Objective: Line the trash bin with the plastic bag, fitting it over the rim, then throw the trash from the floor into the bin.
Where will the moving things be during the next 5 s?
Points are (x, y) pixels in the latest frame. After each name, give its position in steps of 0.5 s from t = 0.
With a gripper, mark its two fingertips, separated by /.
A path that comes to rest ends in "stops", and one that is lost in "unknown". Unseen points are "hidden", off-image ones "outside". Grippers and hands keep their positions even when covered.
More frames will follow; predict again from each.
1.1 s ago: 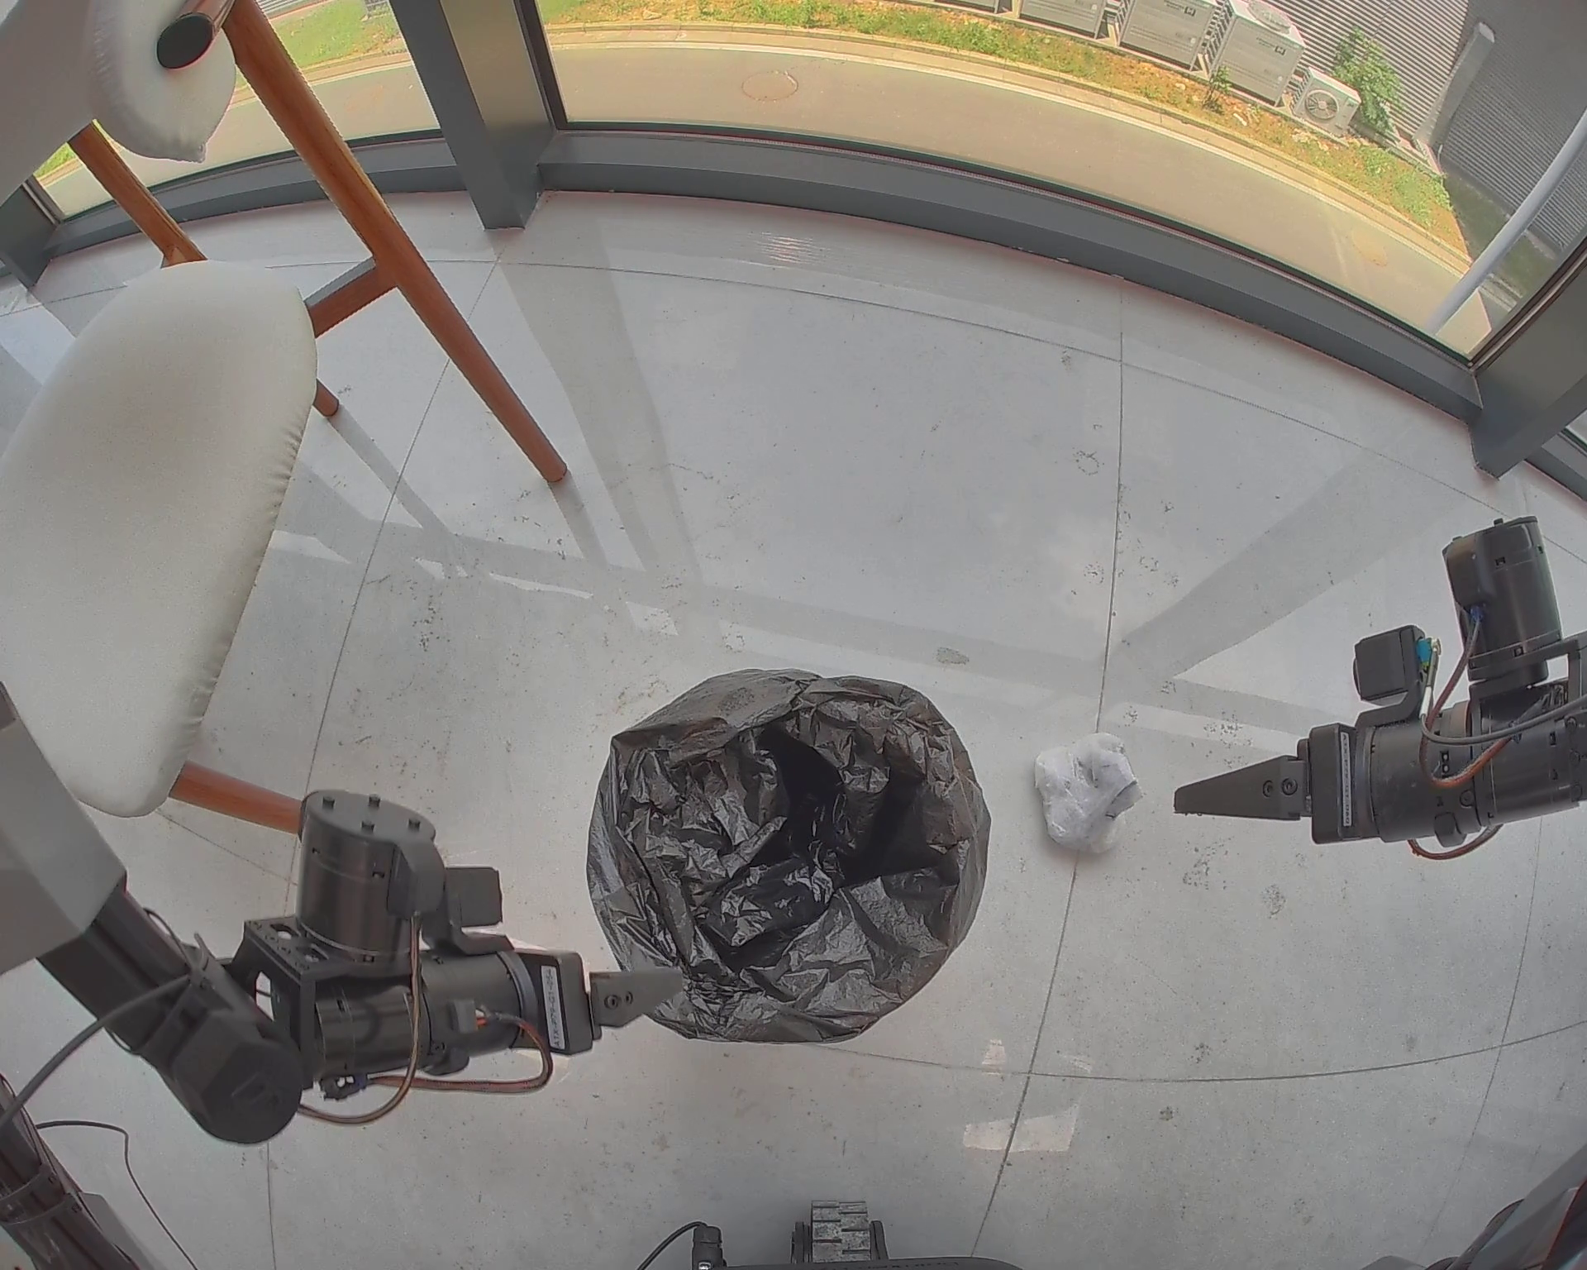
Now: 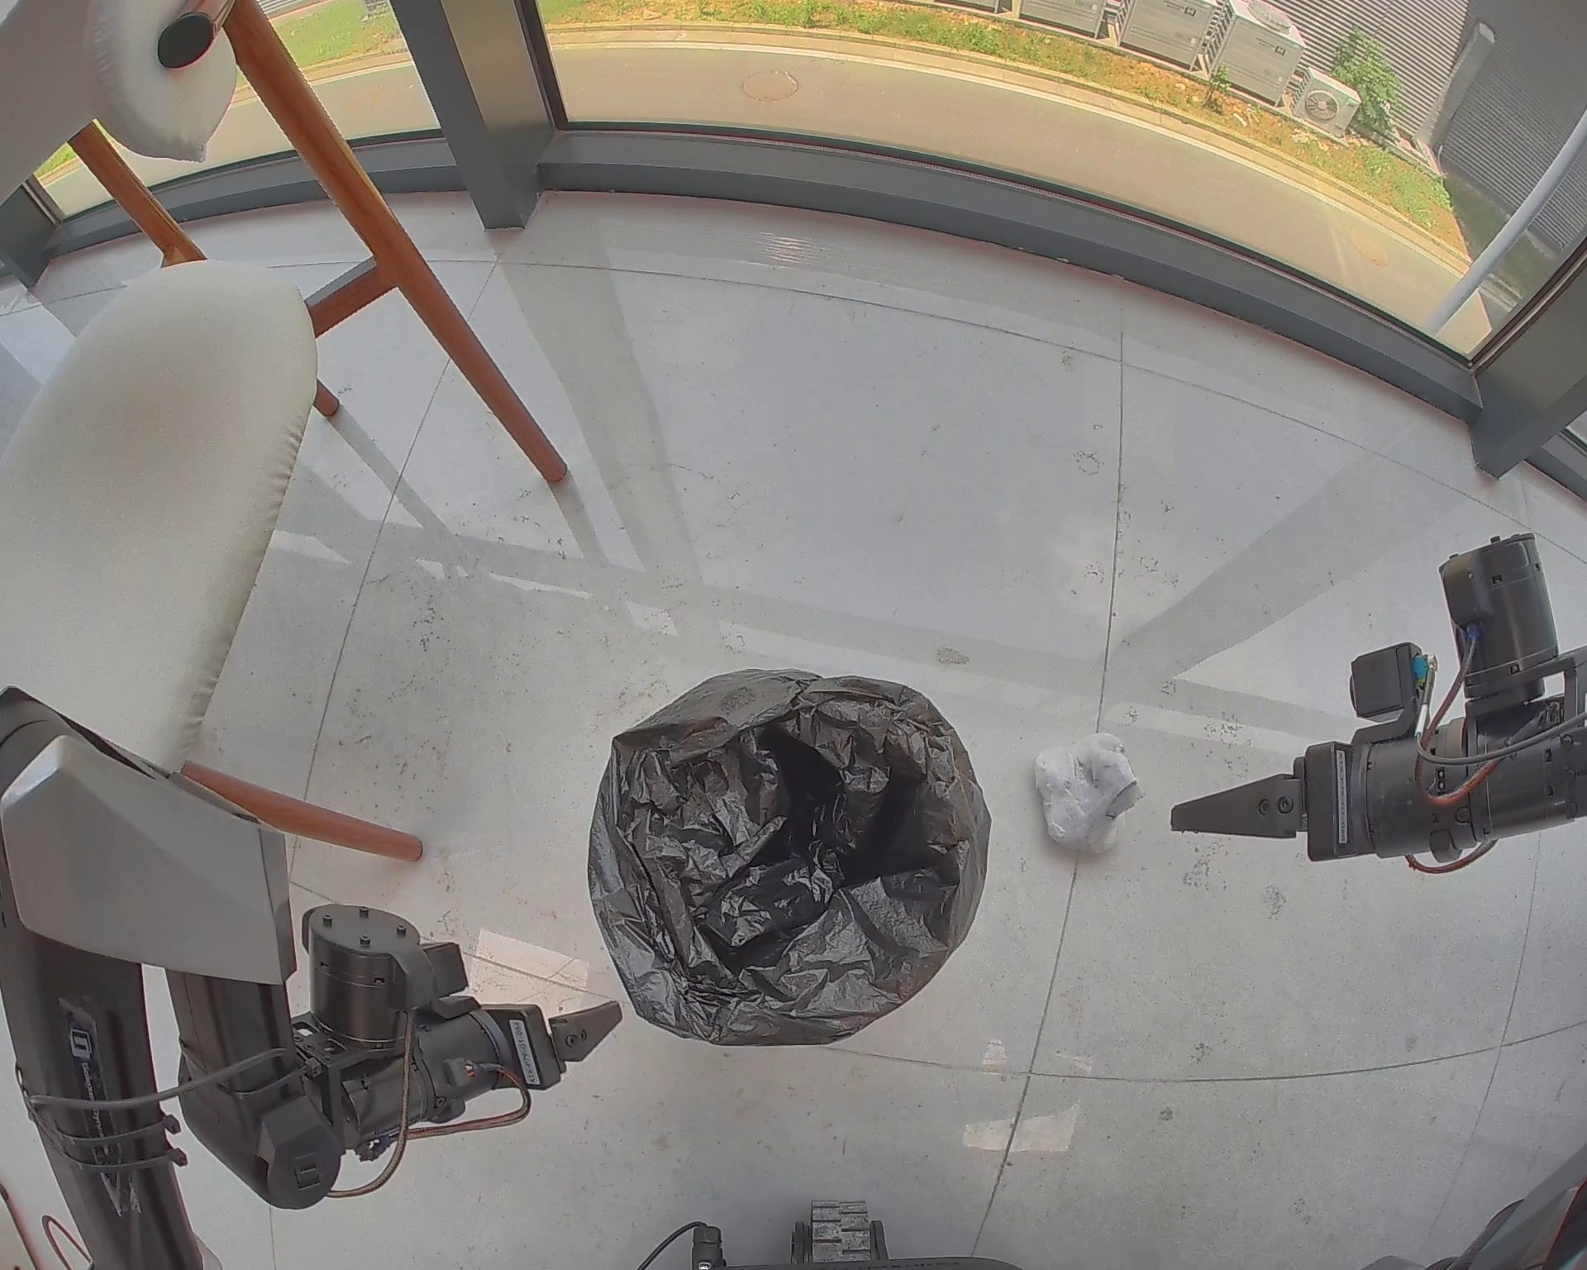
black plastic trash bag: (789, 858) (789, 858) (796, 860) (798, 861) (792, 853) (757, 818) (699, 804) (641, 789) (628, 872) (627, 919) (627, 923)
crumpled white plastic trash: (1084, 794) (1084, 794) (1084, 794) (1084, 794) (1080, 788) (1055, 765) (1009, 757) (964, 748) (956, 815) (957, 854) (950, 866)
robot's left gripper: (507, 1016)/(613, 1014) (533, 1048)/(639, 1043) (538, 987)/(639, 970) (522, 1003)/(623, 985) (497, 904)/(584, 864) (455, 876)/(526, 844) (423, 857)/(500, 824) (407, 848)/(481, 812) (399, 843)/(478, 809) (378, 832)/(457, 793) (378, 834)/(455, 793)
robot's right gripper: (1177, 826)/(1263, 825) (1178, 829)/(1264, 828) (1178, 831)/(1264, 830) (1188, 833)/(1273, 832) (1215, 850)/(1298, 855) (1163, 809)/(1253, 813) (1062, 771)/(1159, 770) (1010, 758)/(1107, 753) (990, 796)/(1084, 788) (955, 844)/(1044, 832) (981, 853)/(987, 853)

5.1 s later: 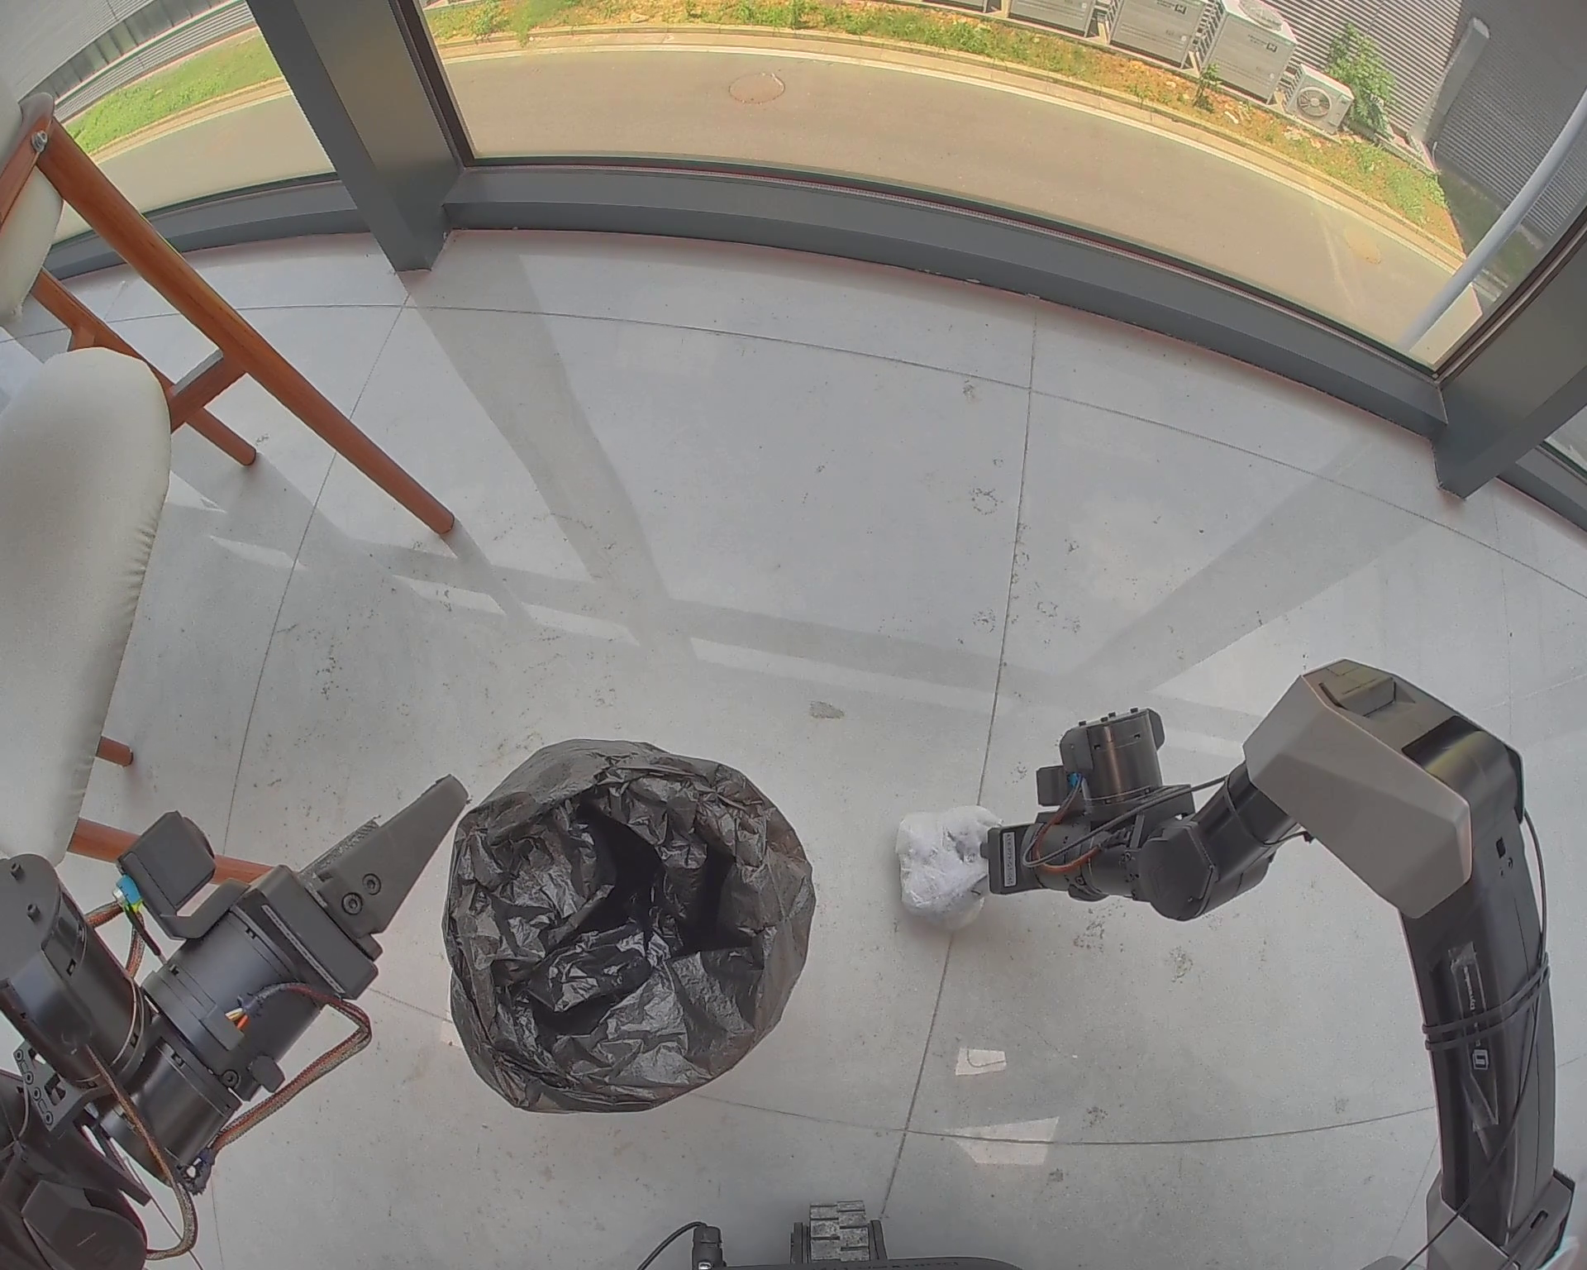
black plastic trash bag: (627, 923) (627, 923) (627, 923) (648, 919) (704, 924) (714, 933) (725, 942) stops
crumpled white plastic trash: (947, 868) (1002, 789) (848, 873) (677, 986) (683, 979) (701, 960) (719, 942) stops
robot's left gripper: (378, 834)/(456, 793) (374, 833)/(451, 791) (348, 815)/(418, 767) (274, 776)/(333, 715) (268, 773)/(325, 709) (210, 743)/(255, 672) (78, 816)/(129, 771) (79, 1015)/(164, 1035) (93, 1076)/(209, 1137) (92, 1074)/(211, 1144) (82, 1070)/(198, 1131)
robot's right gripper: (985, 853)/(990, 853) (1046, 776)/(1052, 775) (928, 838)/(935, 837) (730, 960)/(740, 957) (751, 939)/(761, 936) (882, 791)/(1010, 782) (1375, 642)/(1449, 684) (1502, 916)/(1571, 886) (1467, 1073)/(1550, 1011) stops

